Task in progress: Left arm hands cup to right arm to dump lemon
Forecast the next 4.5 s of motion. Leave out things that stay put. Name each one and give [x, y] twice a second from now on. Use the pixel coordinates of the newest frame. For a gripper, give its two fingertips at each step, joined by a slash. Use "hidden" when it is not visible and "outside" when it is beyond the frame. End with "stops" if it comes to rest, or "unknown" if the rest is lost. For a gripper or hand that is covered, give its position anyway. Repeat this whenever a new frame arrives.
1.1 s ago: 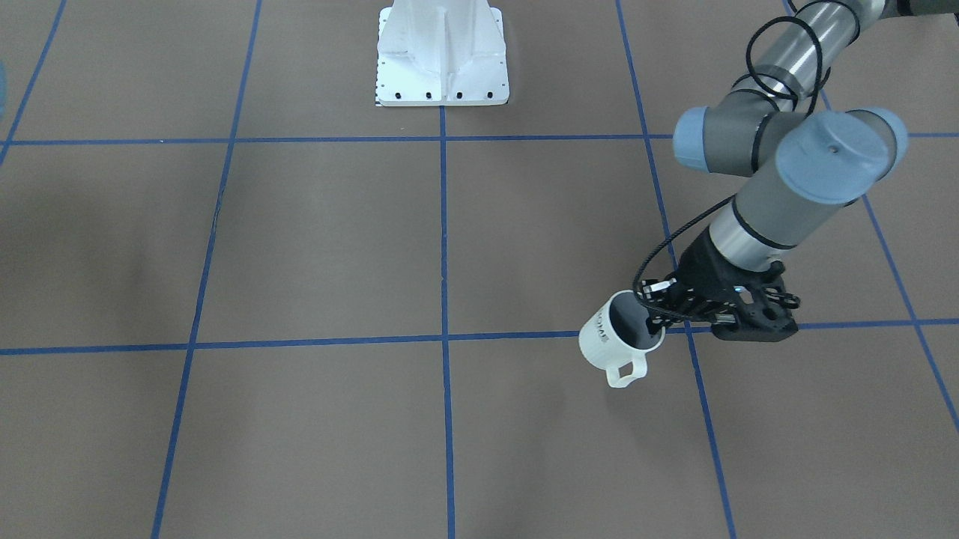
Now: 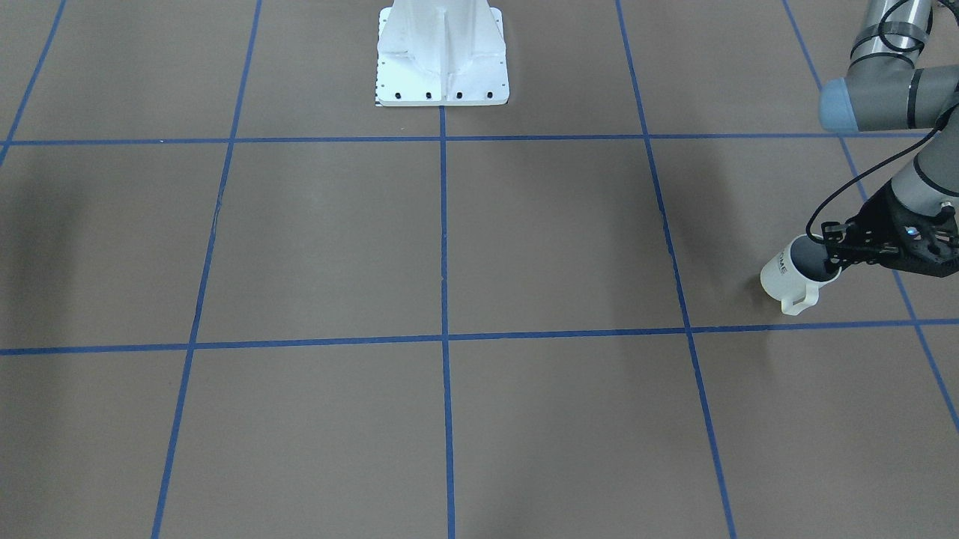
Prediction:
robot's left gripper: [831, 271]/[829, 270] [839, 263]/[835, 262] [865, 265]/[828, 259] outside/[921, 246] outside outside outside stops

